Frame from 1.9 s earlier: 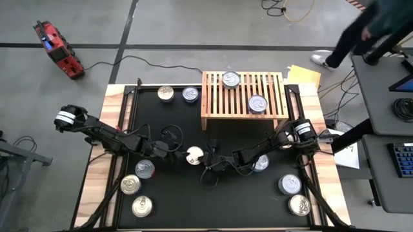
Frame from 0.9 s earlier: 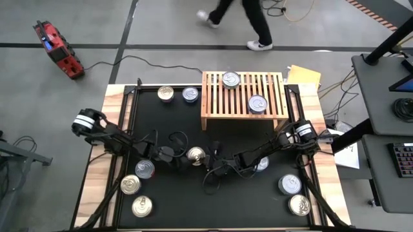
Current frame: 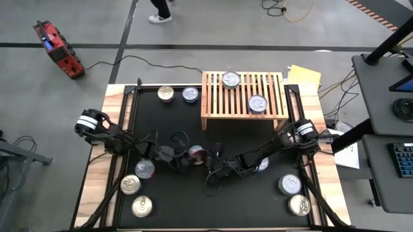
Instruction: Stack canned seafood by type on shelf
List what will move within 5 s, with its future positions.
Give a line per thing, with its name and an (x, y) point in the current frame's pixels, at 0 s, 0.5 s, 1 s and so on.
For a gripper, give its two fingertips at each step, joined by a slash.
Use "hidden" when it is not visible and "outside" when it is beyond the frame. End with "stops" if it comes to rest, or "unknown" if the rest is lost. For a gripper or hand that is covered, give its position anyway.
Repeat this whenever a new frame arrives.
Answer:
gold-lidded seafood can: (197, 155) (197, 153) (196, 157) (196, 158) (196, 156) (197, 154) (199, 150) (201, 146) (205, 136) (212, 120) (217, 109)
left gripper: (197, 159)/(193, 162) (197, 157)/(193, 160) (194, 159)/(192, 162) (194, 161)/(192, 163) (194, 160)/(192, 162) (195, 157)/(193, 160) (193, 149)/(194, 157) (191, 140)/(194, 154) (191, 133)/(193, 148) (194, 129)/(192, 138) (194, 124)/(190, 131)
right gripper: (194, 154)/(202, 161) (208, 165)/(210, 169) (210, 168)/(216, 173) (208, 167)/(215, 174) (205, 158)/(211, 168) (202, 153)/(207, 163) (203, 150)/(208, 159) (205, 146)/(209, 155) (208, 137)/(212, 145) (216, 119)/(219, 128) (220, 107)/(223, 117)

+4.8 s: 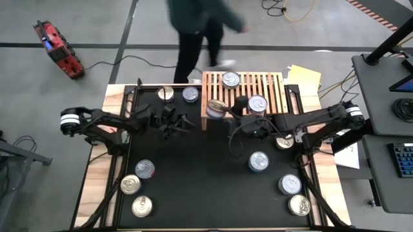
left gripper: (196, 126)/(190, 132) (192, 122)/(189, 130) (188, 118)/(188, 128) (189, 123)/(190, 134) (191, 126)/(192, 137) (193, 127)/(194, 138) (194, 128)/(196, 138) stops
right gripper: (220, 108)/(223, 118) (220, 106)/(223, 116) (221, 104)/(223, 115) (219, 104)/(220, 113) (217, 104)/(219, 113) (218, 104)/(220, 113) (219, 103)/(220, 113) (219, 101)/(220, 113) (220, 100)/(220, 113) stops

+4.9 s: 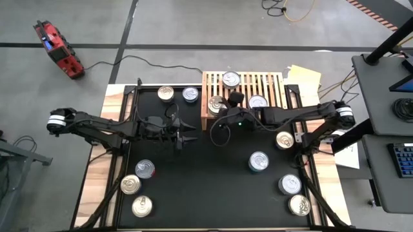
left gripper: (197, 128)/(198, 139) (197, 128)/(198, 139) (197, 128)/(198, 139) (197, 128)/(198, 139) (197, 128)/(198, 139) (197, 128)/(198, 139) (197, 128)/(198, 139) (197, 130)/(198, 140) (196, 136)/(197, 147) (198, 141)/(198, 152) (202, 146)/(202, 156)
right gripper: (222, 99)/(220, 113) (224, 97)/(221, 113) (226, 95)/(222, 113) (228, 94)/(223, 113) (228, 92)/(223, 112) (229, 91)/(224, 111) (230, 91)/(224, 111) (231, 104)/(226, 122) (229, 129)/(230, 146) (235, 140)/(238, 157) (243, 148)/(246, 165)

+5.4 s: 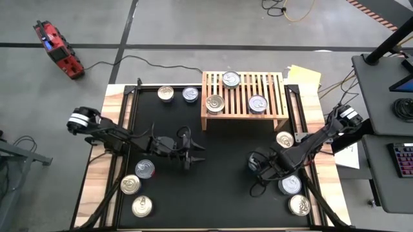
silver-lidded blue can: (257, 161) (250, 164) (245, 165) (245, 165) (244, 166) stops
silver-lidded seafood can: (257, 164) (249, 166) (245, 168) (244, 168) (243, 168) stops
left gripper: (206, 149)/(206, 159) (208, 152)/(208, 163) (213, 156)/(212, 167) (221, 159)/(220, 171) (228, 164)/(225, 174) (230, 168)/(226, 173) (230, 168)/(227, 173) (231, 169)/(227, 174) (232, 169)/(229, 174) (233, 170)/(230, 174) (236, 169)/(232, 173)
right gripper: (249, 155)/(252, 171) (246, 158)/(249, 174) (246, 160)/(248, 175) (250, 159)/(252, 175) (250, 159)/(251, 175) (249, 159)/(251, 175) (248, 161)/(250, 176) (248, 161)/(249, 176) (253, 158)/(251, 174) (252, 161)/(251, 175) (248, 166)/(249, 175)

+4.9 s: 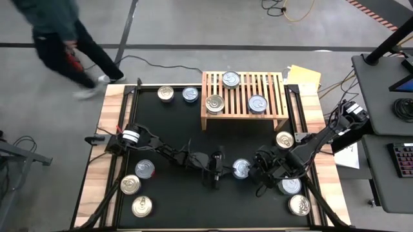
right gripper: (249, 166)/(250, 175) (246, 168)/(248, 175) (243, 169)/(247, 175) (242, 169)/(246, 176) (244, 168)/(248, 175) (249, 163)/(252, 173) (248, 151)/(252, 166) (242, 142)/(247, 162) (240, 146)/(243, 167) (239, 146)/(241, 168) (239, 147)/(239, 168)

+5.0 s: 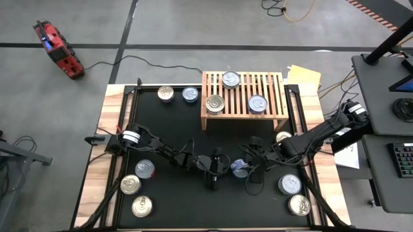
silver-lidded blue can: (241, 168) (241, 168) (241, 166) (241, 151) (235, 115) (244, 94) (254, 94) (255, 98) (258, 100) stops
left gripper: (234, 169)/(232, 173) (234, 169)/(232, 173) (233, 169)/(232, 173) (232, 169)/(230, 173) (226, 167)/(224, 170) (210, 161)/(208, 163) (206, 161)/(205, 162) stops
right gripper: (239, 147)/(239, 168) (236, 153)/(237, 171) (237, 150)/(239, 168) (242, 137)/(244, 156) (237, 109)/(239, 120) (244, 89)/(247, 97) (253, 88)/(257, 96) (255, 93)/(259, 101) (259, 95)/(262, 103) stops

